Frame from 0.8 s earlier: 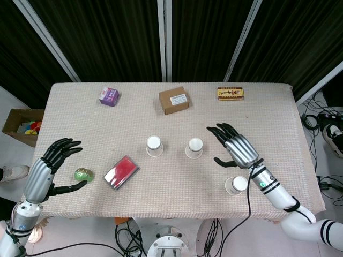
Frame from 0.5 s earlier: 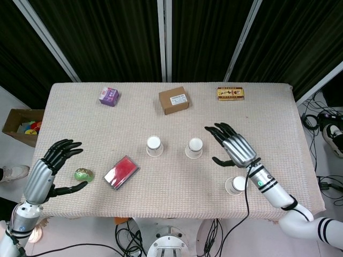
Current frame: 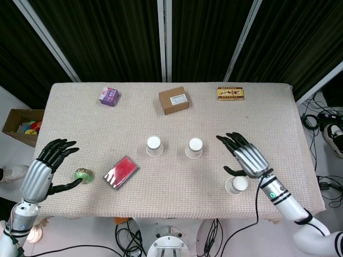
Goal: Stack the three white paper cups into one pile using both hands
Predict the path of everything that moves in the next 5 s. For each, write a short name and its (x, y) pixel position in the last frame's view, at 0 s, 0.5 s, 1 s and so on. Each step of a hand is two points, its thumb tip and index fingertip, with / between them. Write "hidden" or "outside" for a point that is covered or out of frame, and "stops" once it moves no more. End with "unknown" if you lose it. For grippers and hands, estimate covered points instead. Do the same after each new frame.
white paper cup: (236, 185) (236, 185) (235, 184) (225, 162) (205, 144) (195, 144) (194, 147) stops
white paper cup: (154, 146) (154, 146) (154, 146) (154, 146) (154, 146) (154, 146) (154, 146) (154, 146) (154, 146) (156, 145) (173, 140)
left robot hand: (82, 179)/(79, 149) (75, 179)/(73, 149) (71, 181)/(68, 151) (72, 181)/(69, 151) (68, 181)/(65, 151) (69, 180)/(66, 151) (87, 170)/(88, 141) (123, 159)/(131, 133) (145, 155)/(155, 133) (153, 151)/(158, 134) (169, 146)/(174, 129)
right robot hand: (224, 167)/(216, 137) (254, 194)/(248, 164) (244, 191)/(237, 172) (232, 169)/(226, 152) (211, 149)/(205, 133) (201, 148)/(194, 132) (208, 151)/(198, 129) (252, 154)/(249, 126) (275, 157)/(277, 127) (280, 159)/(282, 129) (283, 158)/(287, 128)

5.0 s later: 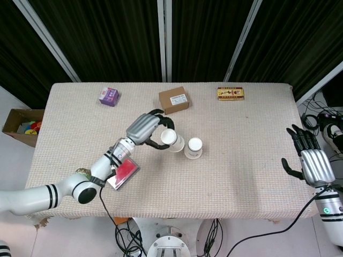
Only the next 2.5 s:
white paper cup: (173, 140) (192, 140) (195, 142) (193, 146) (191, 148) (191, 149)
left robot hand: (169, 146)/(174, 129) (190, 146)/(195, 129) (193, 147)/(198, 132) (192, 150)/(198, 135) (181, 153)/(194, 128) (112, 137)/(117, 111)
right robot hand: (283, 158)/(287, 128) (285, 160)/(289, 130) (286, 161)/(290, 131) (287, 162)/(293, 133) (290, 165)/(296, 135) (298, 166)/(300, 141)

